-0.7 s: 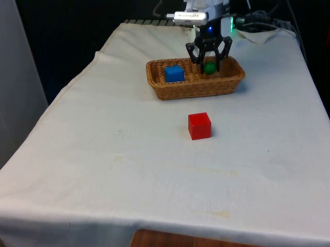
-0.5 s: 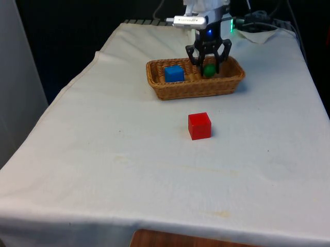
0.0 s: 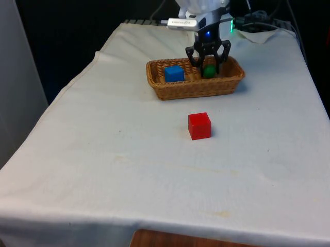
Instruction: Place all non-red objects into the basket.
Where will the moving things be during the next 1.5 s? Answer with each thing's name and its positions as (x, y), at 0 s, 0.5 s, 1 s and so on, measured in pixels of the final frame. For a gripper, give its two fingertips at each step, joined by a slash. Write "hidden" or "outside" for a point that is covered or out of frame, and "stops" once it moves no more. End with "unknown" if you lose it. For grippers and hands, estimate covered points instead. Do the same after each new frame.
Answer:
green ball: (209, 72) (202, 72) (192, 71) (183, 71)
black two-finger gripper: (202, 77)/(218, 74) (195, 75)/(224, 71) (197, 65)/(227, 60) (199, 58)/(229, 51)

